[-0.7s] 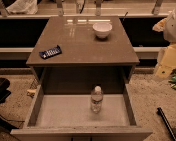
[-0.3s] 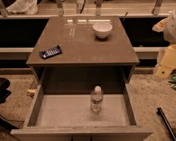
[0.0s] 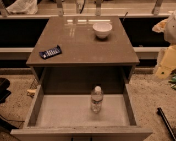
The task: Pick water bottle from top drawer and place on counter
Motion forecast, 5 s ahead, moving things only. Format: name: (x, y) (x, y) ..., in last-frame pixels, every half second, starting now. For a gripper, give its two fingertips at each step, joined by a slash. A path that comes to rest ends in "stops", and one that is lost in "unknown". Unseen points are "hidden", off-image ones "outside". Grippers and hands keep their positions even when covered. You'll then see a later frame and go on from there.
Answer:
clear plastic water bottle: (97, 100) (97, 100) (97, 100) (97, 100) (97, 100) (97, 100) (97, 100) (97, 100) (96, 100) (95, 100) (94, 96)
robot gripper with yellow fingers: (153, 29)/(155, 80) (149, 41)/(150, 88) (137, 54)/(137, 98) (125, 67)/(122, 107) (121, 70)/(118, 111) (117, 73)/(112, 112) (110, 78)/(106, 114) (101, 83)/(98, 112) (95, 88)/(92, 107) (92, 89)/(90, 103) (91, 86)/(89, 99)

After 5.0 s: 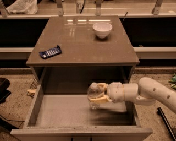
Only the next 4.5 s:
clear plastic water bottle: (94, 96) (95, 75) (96, 53) (98, 38) (100, 23) (106, 28) (108, 34) (109, 37) stops
robot gripper with yellow fingers: (91, 86)/(89, 99) (91, 64)/(89, 76) (92, 42)/(89, 52) (94, 27)/(91, 36) (95, 12)/(93, 21) (102, 18)/(100, 27) (104, 25)/(102, 34) (105, 30)/(102, 38) stops

